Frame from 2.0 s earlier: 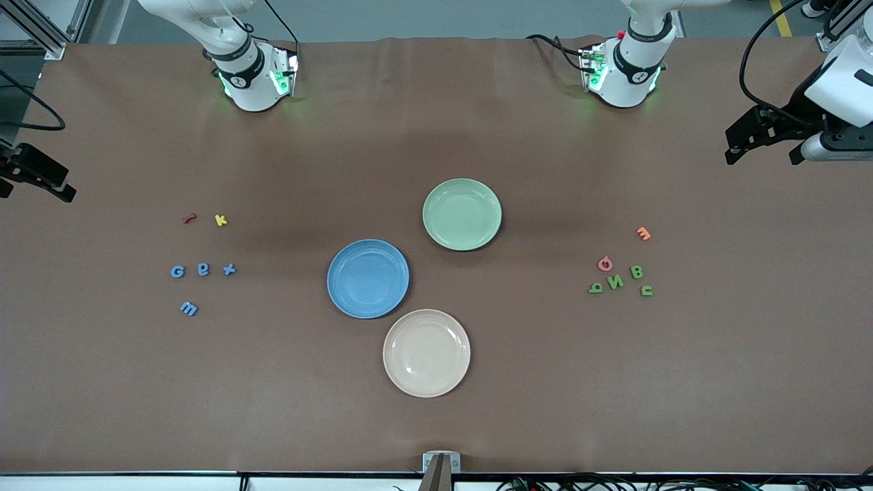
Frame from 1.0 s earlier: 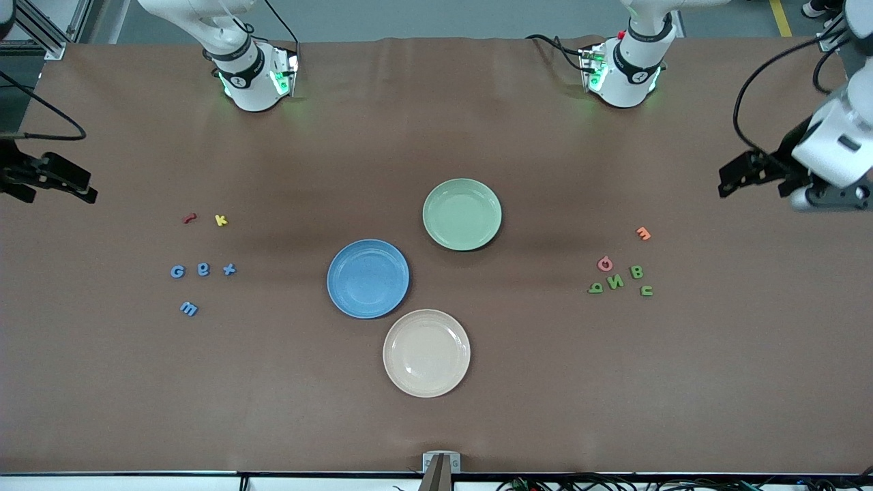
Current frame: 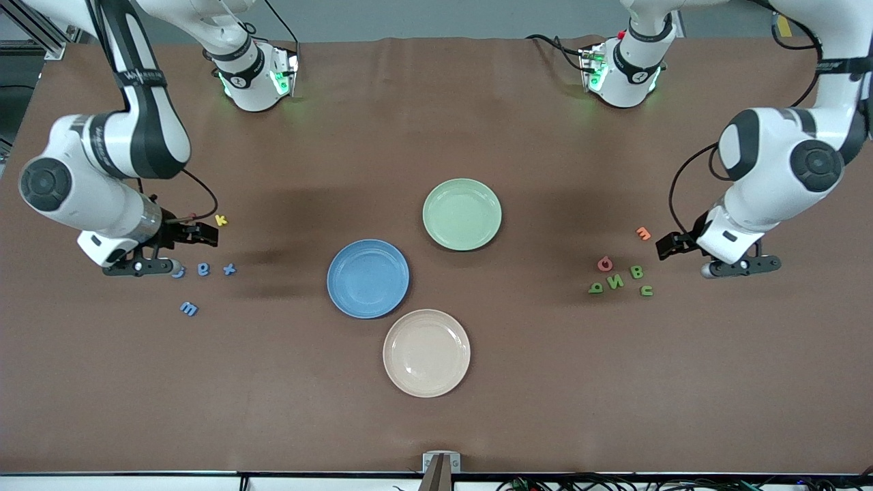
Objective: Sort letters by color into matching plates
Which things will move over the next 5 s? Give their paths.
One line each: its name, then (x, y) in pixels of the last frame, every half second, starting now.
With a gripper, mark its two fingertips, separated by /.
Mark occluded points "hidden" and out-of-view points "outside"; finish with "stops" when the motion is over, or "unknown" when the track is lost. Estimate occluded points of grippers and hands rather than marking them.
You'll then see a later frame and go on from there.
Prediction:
green letter B: (636, 271) (636, 271) (636, 271) (636, 271) (636, 271) (624, 267) (586, 254) (548, 241) hidden hidden hidden
robot's left gripper: (661, 257)/(700, 253) (643, 268)/(675, 265) (631, 270)/(658, 267) (628, 270)/(652, 268) (629, 273)/(648, 271) (636, 277)/(646, 276) (620, 269)/(631, 269) (547, 245)/(558, 243) (498, 218)/(508, 215) (470, 216)/(480, 212) (464, 232)/(492, 219)
robot's right gripper: (175, 245)/(215, 243) (195, 257)/(232, 255) (208, 272)/(243, 270) (213, 274)/(247, 271) (220, 274)/(244, 271) (224, 275)/(238, 274) (226, 276)/(236, 275) (230, 274)/(239, 273) (276, 273)/(287, 272) (316, 270)/(326, 271) (344, 272)/(354, 273)

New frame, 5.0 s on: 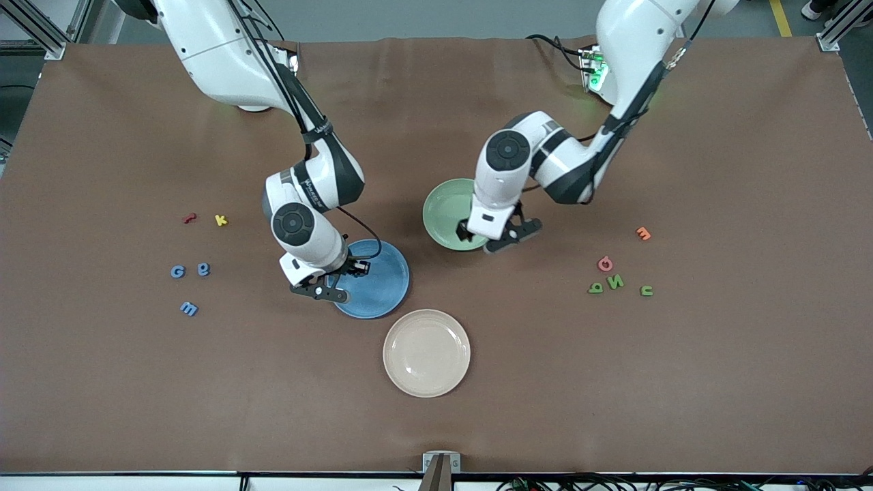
robot's left gripper: (468, 237)/(498, 223) (560, 290)/(599, 276) (625, 306)/(664, 293) (630, 303)/(668, 296) (643, 308)/(680, 303) (638, 302)/(673, 301) (635, 294)/(668, 294) (638, 292)/(667, 293) (639, 292)/(665, 293) (644, 293)/(659, 294) (648, 295)/(659, 296)
robot's right gripper: (346, 271)/(356, 273) (350, 269)/(367, 272) (308, 267)/(343, 273) (224, 279)/(260, 279) (179, 272)/(215, 268) (181, 265)/(216, 260) (185, 269)/(218, 264) (192, 268)/(219, 265) (200, 270)/(211, 269) (206, 273)/(216, 271) (255, 257)/(266, 258)

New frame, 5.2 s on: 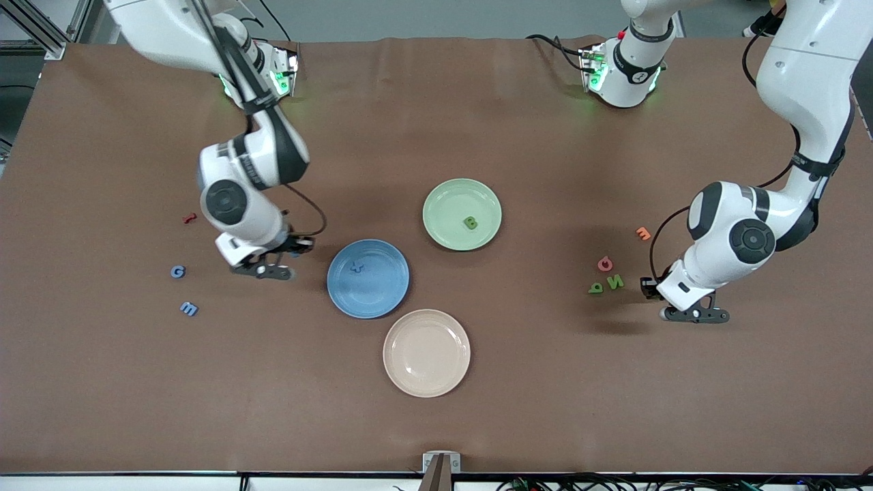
robot's left gripper: (648, 296)/(659, 297) (598, 281)/(609, 281) (534, 257)/(545, 256) (490, 232)/(500, 230) (455, 208)/(465, 206) (443, 215)/(468, 207) (495, 265)/(529, 253) (569, 289)/(605, 281) (580, 288)/(609, 287) stops
robot's right gripper: (289, 249)/(299, 250) (353, 242)/(363, 245) (364, 258)/(374, 261) (364, 257)/(383, 263) (320, 244)/(356, 254) (209, 259)/(249, 262) (128, 276)/(168, 272) (136, 275)/(174, 271) (145, 281)/(181, 276) (155, 277)/(189, 271) (166, 277)/(183, 274)

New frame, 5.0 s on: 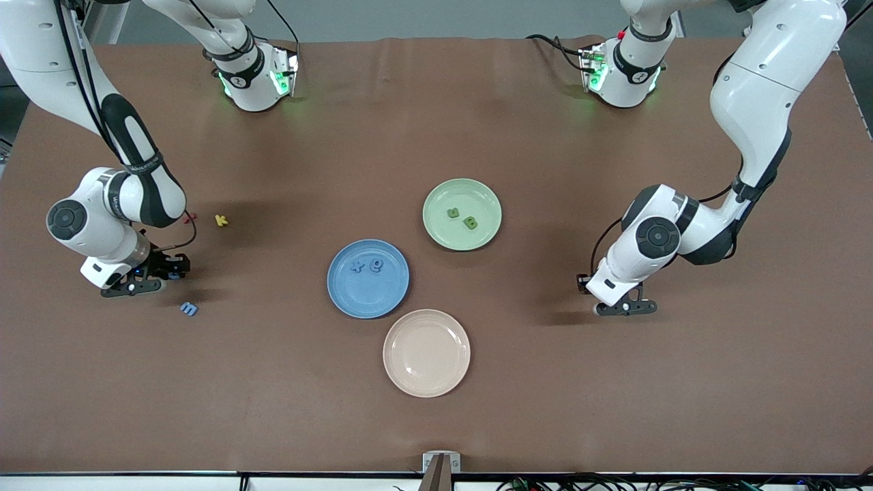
blue capital G: (177, 271) hidden hidden hidden hidden hidden hidden hidden (386, 289) stops
robot's left gripper: (586, 290)/(606, 289) (586, 290)/(604, 289) (587, 290)/(603, 289) (588, 290)/(602, 289) (587, 295)/(601, 294) (549, 286)/(563, 285) (501, 261)/(515, 259) (464, 231)/(477, 228) (446, 215)/(465, 211) (486, 248)/(521, 237) (575, 288)/(607, 271)
robot's right gripper: (165, 277)/(183, 274) (168, 276)/(181, 274) (177, 272)/(191, 269) (224, 273)/(238, 272) (325, 261)/(339, 262) (362, 277)/(376, 279) (374, 283)/(387, 285) (368, 284)/(394, 289) (315, 275)/(354, 280) (195, 281)/(235, 280) (143, 286)/(183, 287)

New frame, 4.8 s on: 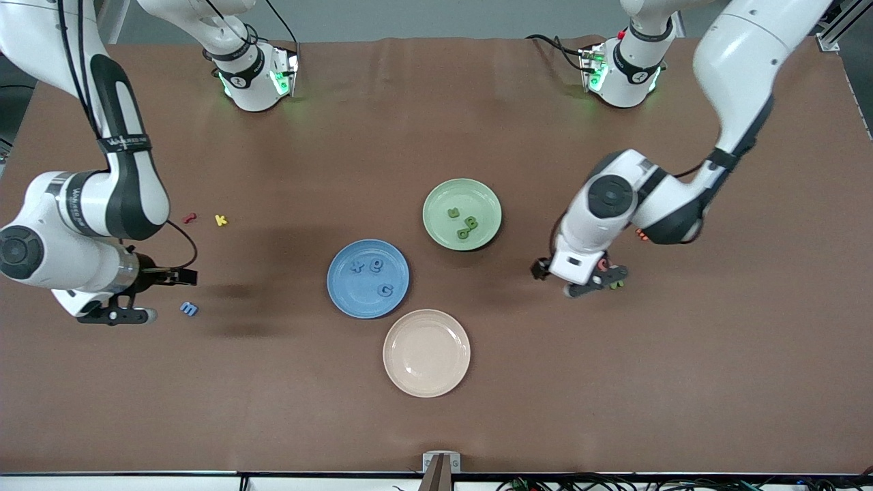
green letter N: (615, 281) hidden hidden hidden hidden hidden hidden hidden (529, 260) (476, 227) (457, 210)
robot's left gripper: (539, 275)/(574, 262) (601, 292)/(629, 277) (609, 297)/(632, 285) (608, 286)/(629, 278) (607, 285)/(628, 278) (608, 284)/(627, 277) (609, 284)/(621, 280) (587, 288)/(599, 285) (520, 259)/(531, 255) (476, 230)/(488, 226) (454, 209)/(465, 205)
robot's right gripper: (156, 281)/(196, 281) (149, 292)/(188, 293) (157, 299)/(195, 300) (166, 306)/(202, 307) (175, 308)/(202, 309) (179, 310)/(196, 310) (185, 313)/(202, 313) (214, 308)/(232, 307) (309, 290)/(326, 293) (336, 292)/(352, 296) (341, 292)/(357, 295)

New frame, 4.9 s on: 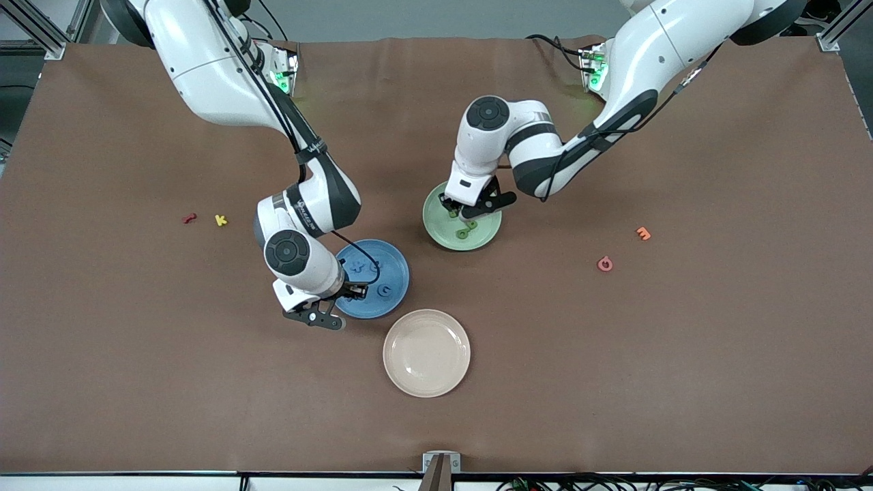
robot's left gripper: (456, 212)/(468, 208) (452, 207)/(465, 203) (444, 217)/(475, 204) (476, 256)/(510, 240) (525, 286)/(563, 271) (573, 303)/(616, 290) (611, 315)/(656, 303) (644, 303)/(691, 294) (690, 263)/(740, 252) (709, 197)/(766, 192) (720, 155)/(774, 153)
robot's right gripper: (340, 292)/(356, 295) (336, 291)/(364, 297) (321, 280)/(359, 287) (260, 236)/(303, 243) (158, 192)/(206, 196) (81, 178)/(131, 182) (33, 176)/(90, 180) (11, 173)/(69, 178) stops

